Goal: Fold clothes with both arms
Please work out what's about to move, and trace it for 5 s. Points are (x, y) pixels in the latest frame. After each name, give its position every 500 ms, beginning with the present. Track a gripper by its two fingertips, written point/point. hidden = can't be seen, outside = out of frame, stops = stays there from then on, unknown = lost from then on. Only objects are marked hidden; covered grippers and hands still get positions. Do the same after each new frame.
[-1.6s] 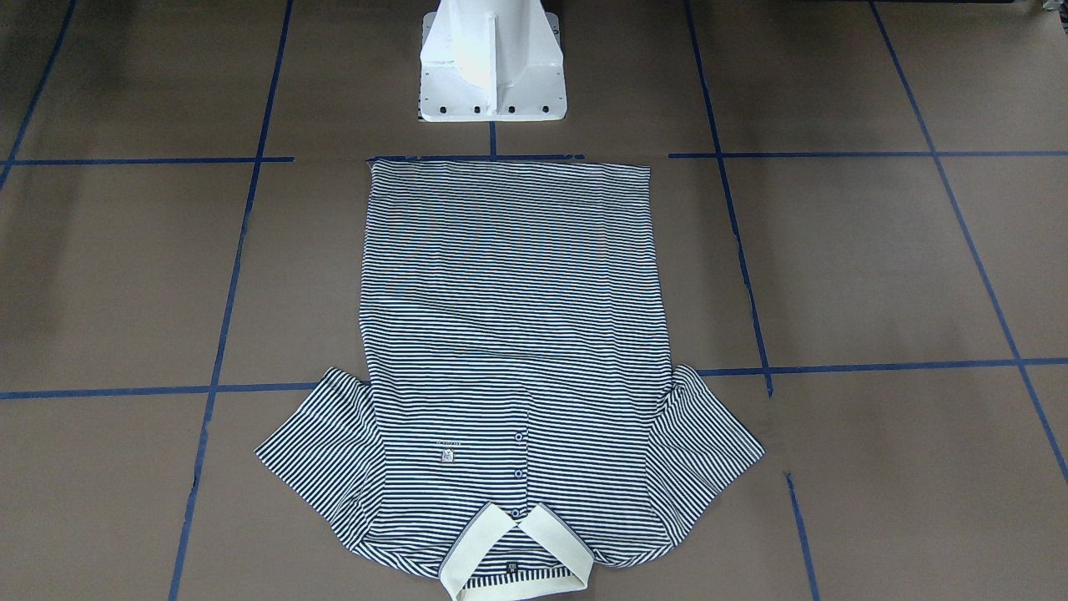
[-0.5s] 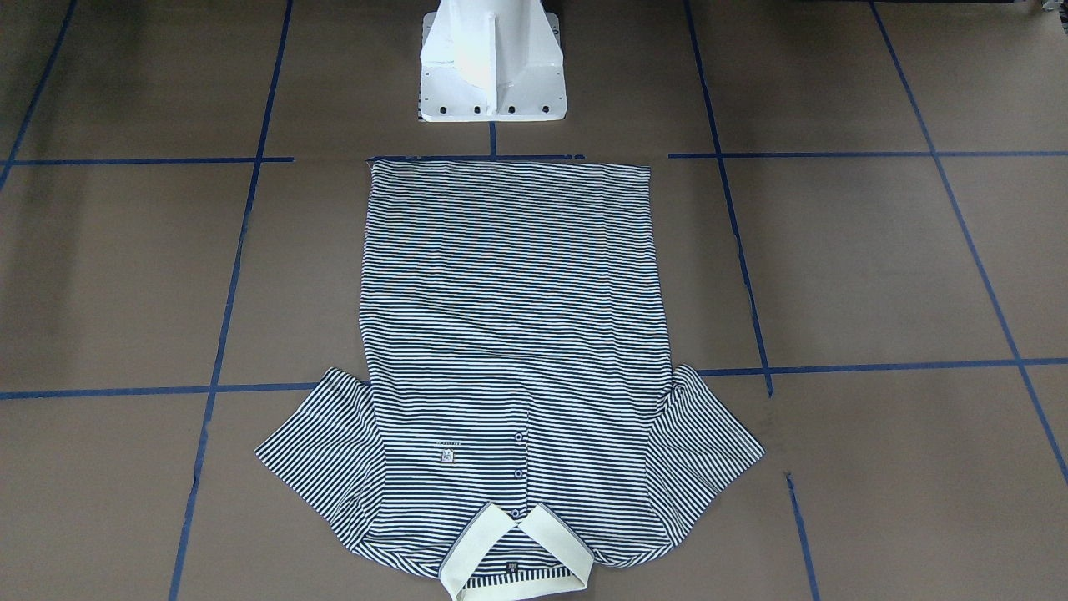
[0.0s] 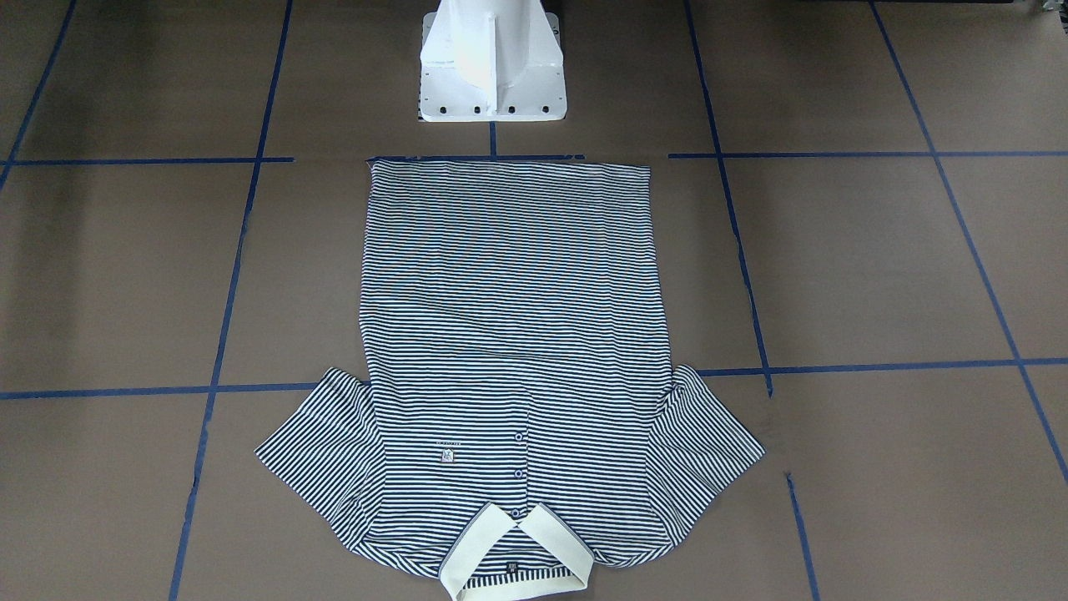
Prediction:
robot's left gripper: outside outside outside/(1022, 297) (1038, 336)/(965, 302) (1034, 337)/(960, 303) stops
robot's right gripper: outside outside (22, 387)/outside (204, 446)/(147, 449) (266, 468)/(219, 470) (282, 460)/(239, 462) (283, 453)/(243, 455) (271, 454)/(266, 454) (278, 450)/(278, 450) (355, 427)/(354, 427) (437, 427)/(436, 427)

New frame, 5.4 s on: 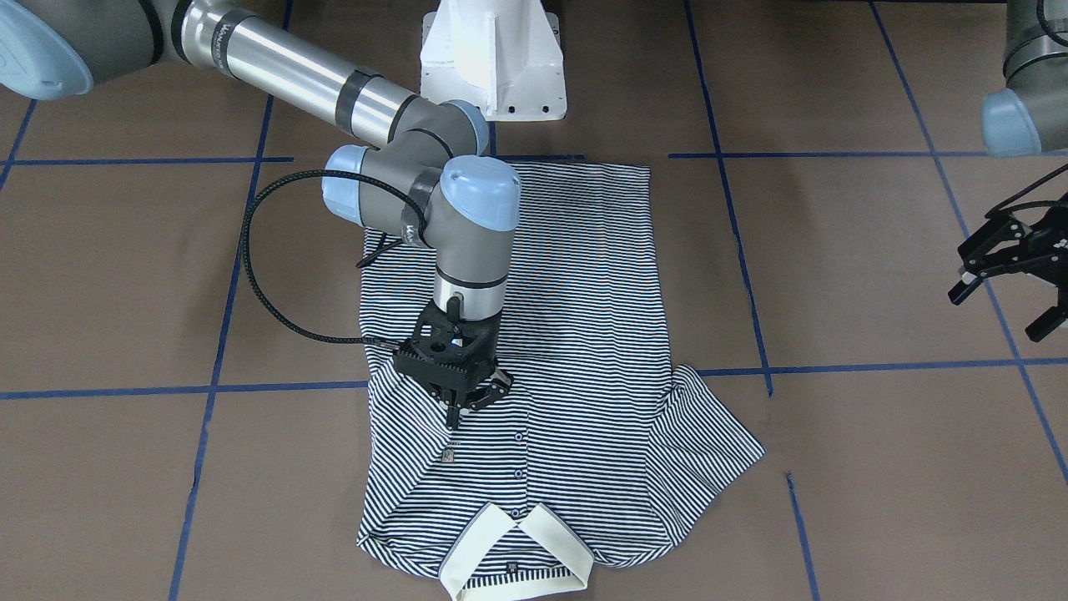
robot's left gripper: (1029, 337)/(955, 302) (1028, 337)/(955, 302) (1028, 337)/(955, 303) (960, 343)/(891, 301) (863, 366)/(801, 339) (787, 417)/(749, 414) (770, 441)/(735, 440) (767, 450)/(735, 449) (763, 453)/(742, 452) (741, 453)/(740, 453) (672, 455)/(671, 455)
robot's right gripper: (455, 424)/(455, 424) (464, 422)/(463, 422) (477, 437)/(438, 422) (444, 467)/(370, 451) (298, 478)/(216, 482) (223, 470)/(146, 483) (220, 468)/(143, 481) stops

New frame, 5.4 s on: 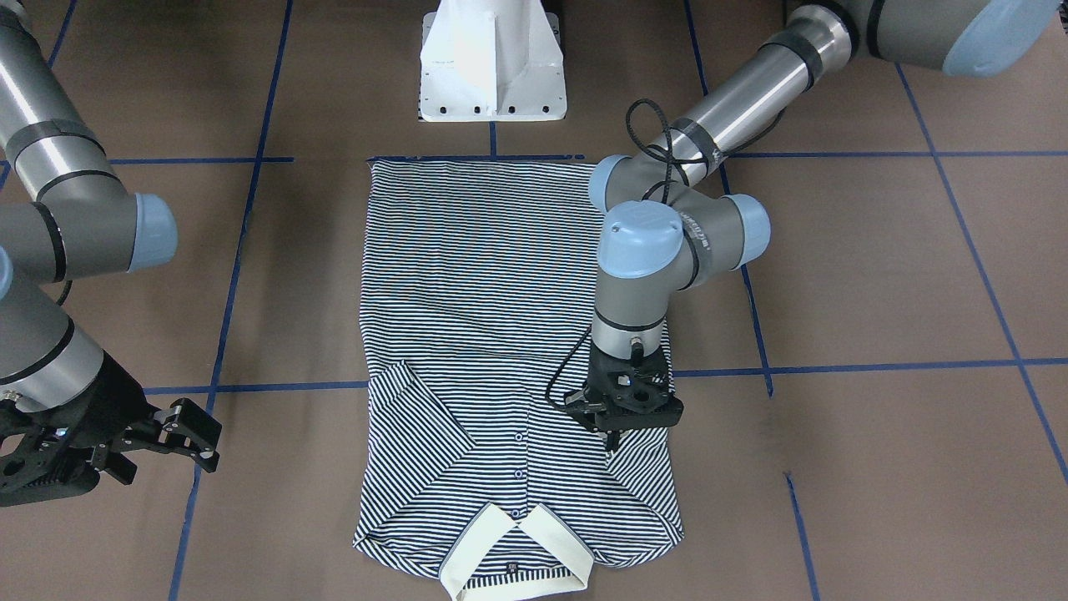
robot's left gripper: (610, 447)/(609, 447) (601, 444)/(575, 444) (631, 403)/(565, 392) (670, 326)/(606, 309) (686, 241)/(629, 225) (674, 179)/(628, 172) (656, 174)/(629, 173) (655, 174)/(628, 173) (646, 176)/(634, 175) (639, 173)/(638, 173) (635, 171)/(635, 171)
robot's right gripper: (214, 466)/(137, 477) (220, 463)/(144, 473) (291, 414)/(223, 417) (392, 267)/(331, 267) (421, 186)/(366, 183) (416, 175)/(361, 172) stops

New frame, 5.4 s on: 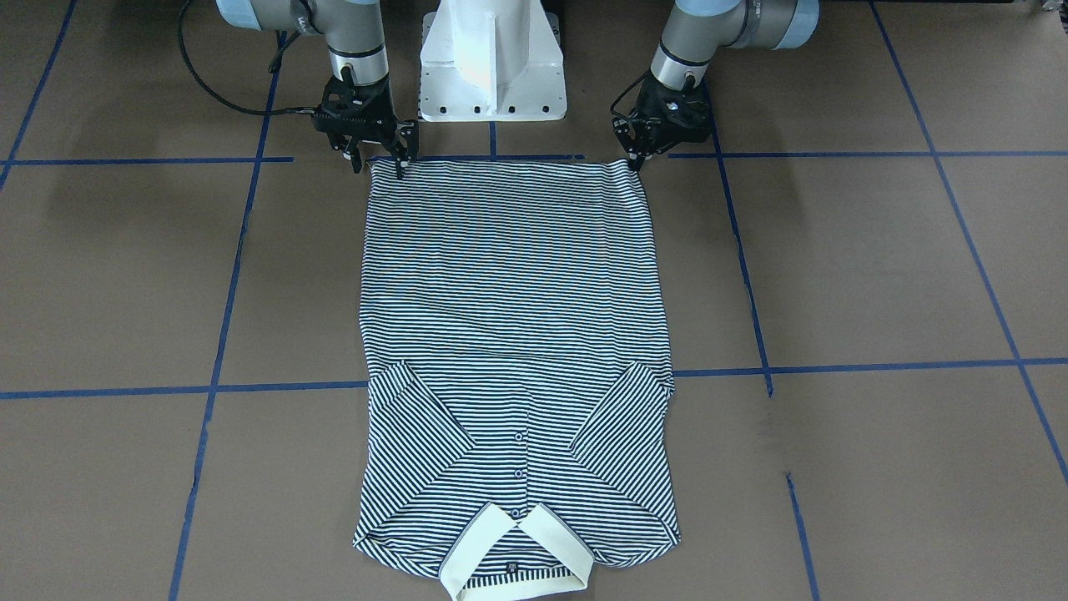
striped polo shirt with white collar: (516, 374) (515, 373) (514, 373) (512, 365) (503, 338) (494, 310) (488, 298) (493, 337) stops
robot's left gripper: (632, 170)/(632, 170) (630, 170)/(630, 170) (630, 170)/(630, 170) (626, 143)/(626, 143) (622, 39)/(621, 39) (627, 57)/(626, 57) (645, 177)/(644, 177) (657, 295)/(657, 295) (666, 373)/(665, 373) (671, 386)/(668, 385) (699, 364)/(651, 356)
robot's right gripper: (401, 177)/(361, 172) (393, 175)/(360, 169) (381, 171)/(378, 171) (371, 149)/(370, 148) (319, 38)/(318, 38) (302, 60)/(301, 60) (287, 180)/(286, 180) (310, 325)/(309, 325) (329, 400)/(327, 400) (323, 416)/(320, 416) (343, 422)/(286, 416)

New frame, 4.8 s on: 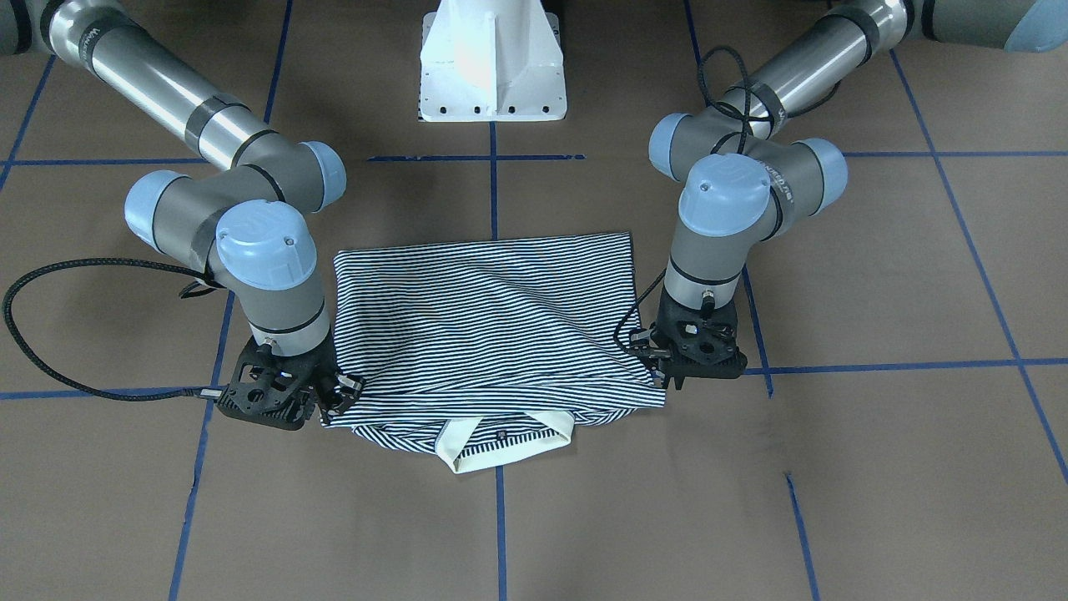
striped polo shirt with white collar: (491, 342) (491, 342) (491, 342) (491, 342) (491, 342) (492, 343) (496, 345) (524, 376) (553, 406) (566, 413) (579, 419)
robot's left gripper: (685, 380)/(656, 377) (714, 329)/(650, 316) (676, 272)/(630, 264) (637, 250)/(615, 248) (630, 245)/(611, 243) (620, 241)/(616, 241) (638, 257)/(637, 257) (708, 343)/(707, 342) (744, 460)/(744, 460) (771, 499)/(769, 499) (813, 498)/(749, 485)
robot's right gripper: (340, 422)/(302, 415) (325, 412)/(255, 411) (312, 403)/(241, 405) (310, 404)/(239, 405) (310, 404)/(238, 405) (309, 404)/(239, 405) (309, 404)/(238, 405) (309, 404)/(238, 405) (309, 405)/(238, 404) (322, 404)/(253, 400) (401, 409)/(341, 397)

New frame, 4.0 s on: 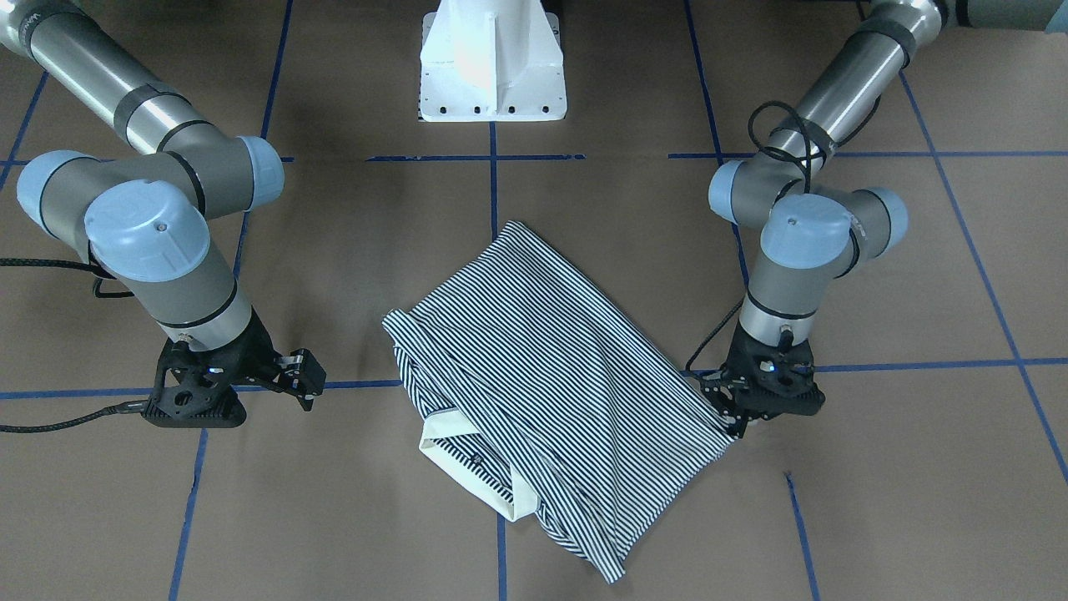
striped polo shirt with white collar: (552, 406) (566, 412) (579, 419) (592, 426) (592, 426) (592, 426) (592, 426) (592, 426) (549, 389) (526, 372) (511, 364)
robot's left gripper: (743, 456)/(742, 456) (771, 499)/(768, 499) (813, 498)/(750, 486) (814, 490)/(745, 475) (813, 487)/(745, 472) (816, 484)/(749, 469) (816, 484)/(748, 468) (815, 482)/(747, 467) (811, 482)/(743, 465) (809, 478)/(740, 461) (805, 474)/(737, 456)
robot's right gripper: (309, 405)/(238, 404) (320, 404)/(251, 400) (397, 408)/(337, 397) (454, 422)/(419, 409) (462, 422)/(433, 410) (464, 422)/(439, 411) (456, 423)/(449, 420) (457, 409)/(455, 408) (418, 337)/(417, 336) (391, 309)/(389, 308) (397, 274)/(361, 267)

